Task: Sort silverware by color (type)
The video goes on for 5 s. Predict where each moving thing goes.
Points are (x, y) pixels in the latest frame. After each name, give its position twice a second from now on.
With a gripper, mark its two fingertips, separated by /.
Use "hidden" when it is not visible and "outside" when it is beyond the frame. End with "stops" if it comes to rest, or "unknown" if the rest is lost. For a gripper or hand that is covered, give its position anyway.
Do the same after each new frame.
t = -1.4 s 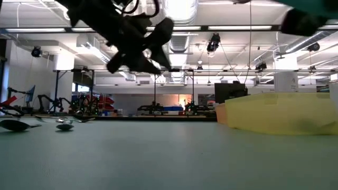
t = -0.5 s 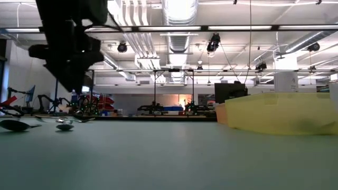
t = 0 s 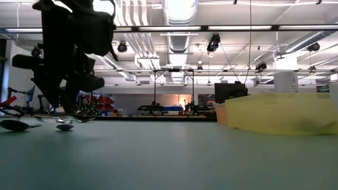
silver spoon: (64, 125) (72, 122) (80, 119) (87, 116) (139, 83) (191, 49) (208, 41) (226, 50) (246, 71) (261, 91) hidden
clear plastic container: (335, 98) (335, 98) (335, 98) (335, 98) (326, 104) (318, 111) stops
robot's left gripper: (56, 110)/(66, 113) (56, 126)/(67, 129) (60, 134)/(65, 135) (88, 122)/(89, 122) (165, 77)/(166, 76) (202, 38)/(203, 37) (217, 30)/(218, 29) (216, 28)/(220, 24) (196, 34)/(200, 32) (123, 59)/(127, 61) (81, 91)/(84, 93)
robot's right gripper: outside outside outside outside (289, 52)/(283, 64) (220, 19)/(226, 34) (211, 28)/(218, 38) (215, 30)/(216, 31) (237, 52)/(238, 52) (250, 87)/(251, 84) (250, 90)/(251, 86)

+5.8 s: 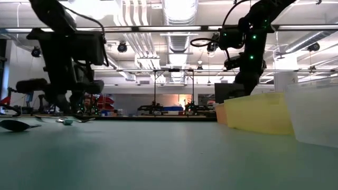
teal-handled fork: (57, 120) (59, 121) (66, 121) (70, 121) (74, 112) (78, 101) (158, 45) (185, 37) (200, 37) (202, 42) hidden
silver fork: (80, 120) (81, 120) (84, 120) (85, 121) (95, 122) (106, 122) stops
robot's left gripper: (69, 116)/(74, 116) (64, 121)/(69, 121) (59, 130)/(67, 129) (63, 127)/(68, 128) (42, 112)/(47, 114) (68, 103)/(73, 103) (154, 51)/(158, 48) (184, 45)/(188, 43) (193, 40)/(198, 38) (189, 36)/(201, 32) (131, 61)/(139, 64)
robot's right gripper: (248, 93)/(250, 89) (248, 93)/(250, 89) (249, 93)/(250, 89) (256, 93)/(257, 90) (256, 70)/(258, 70) (251, 40)/(253, 45) (218, 21)/(220, 30) (195, 29)/(197, 36) (192, 32)/(195, 38) (204, 30)/(204, 31) (295, 21)/(294, 22)

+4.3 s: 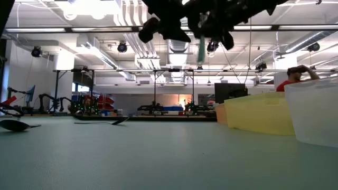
black spoon: (18, 126) (18, 126) (18, 126) (18, 126) (18, 126) (18, 126) (63, 89) (119, 44) (157, 22) (184, 17) (187, 14)
robot's left gripper: (191, 40)/(199, 37) (159, 51)/(169, 52) (112, 65)/(118, 69) (56, 71)/(60, 75) (15, 119)/(30, 123) (13, 133)/(28, 135) (28, 134)/(29, 134) (131, 63)/(131, 63) (189, 17)/(189, 17) (186, 20)/(186, 20) (188, 17)/(188, 17)
robot's right gripper: (195, 35)/(195, 35) (250, 27)/(250, 28) outside outside outside outside outside outside/(327, 46) (248, 18)/(247, 32) (202, 2)/(206, 15) (195, 6)/(201, 18)

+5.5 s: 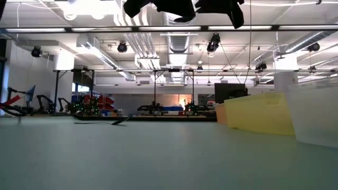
black spoon: (191, 14) (250, 42) (301, 70) (306, 87) hidden hidden hidden hidden hidden hidden hidden
black knife: hidden hidden hidden hidden hidden hidden hidden hidden (13, 95) (129, 56) (186, 25)
robot's left gripper: (192, 16)/(192, 16) (189, 12)/(194, 10) (141, 44)/(147, 44) (54, 59)/(57, 60) outside outside outside outside outside (140, 54)/(140, 54) (200, 13)/(200, 13)
robot's right gripper: (196, 9)/(198, 12) (214, 9)/(214, 9) (277, 61)/(277, 62) (288, 77)/(287, 77) (291, 77)/(286, 77) (290, 76)/(286, 77) (289, 76)/(285, 77) (288, 76)/(285, 77) (281, 74)/(279, 75) (221, 31)/(221, 38) (210, 13)/(210, 27)

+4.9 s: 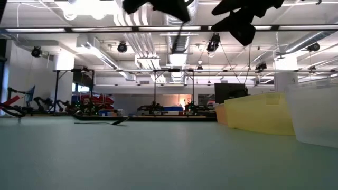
black knife: (181, 27) (209, 16) (219, 18) (229, 20) (261, 52) (312, 84) hidden hidden hidden hidden hidden
robot's left gripper: (187, 21)/(187, 21) (213, 1)/(213, 1) outside outside (183, 33)/(187, 31) (104, 61)/(105, 61) (32, 55)/(33, 54) outside outside outside outside
robot's right gripper: (212, 18)/(212, 30) (205, 16)/(207, 28) (203, 15)/(203, 19) (208, 21)/(208, 21) (280, 56)/(280, 56) (310, 83)/(310, 84) (320, 84)/(314, 85) (315, 84)/(306, 85) (314, 84)/(305, 85) (312, 84)/(303, 85) (308, 84)/(300, 85)

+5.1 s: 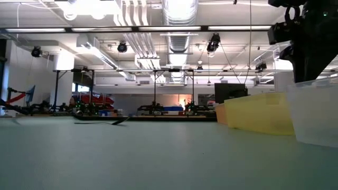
teal-handled spoon: hidden hidden hidden hidden (53, 40) (110, 40) (176, 42) (186, 52) (201, 46) (210, 38) (218, 35)
robot's left gripper: outside outside outside outside (39, 63)/(45, 63) (144, 38)/(148, 37) (188, 33)/(191, 32) (185, 46)/(188, 45) (201, 35)/(204, 33) (208, 25)/(210, 22) (212, 19)/(214, 16)
robot's right gripper: (308, 83)/(300, 85) (306, 83)/(298, 84) (305, 83)/(298, 84) (303, 82)/(296, 84) (299, 81)/(292, 83) (275, 70)/(270, 75) (273, 69)/(271, 77) (229, 52)/(231, 59) (211, 29)/(215, 39) (209, 25)/(212, 35) (207, 25)/(209, 31)

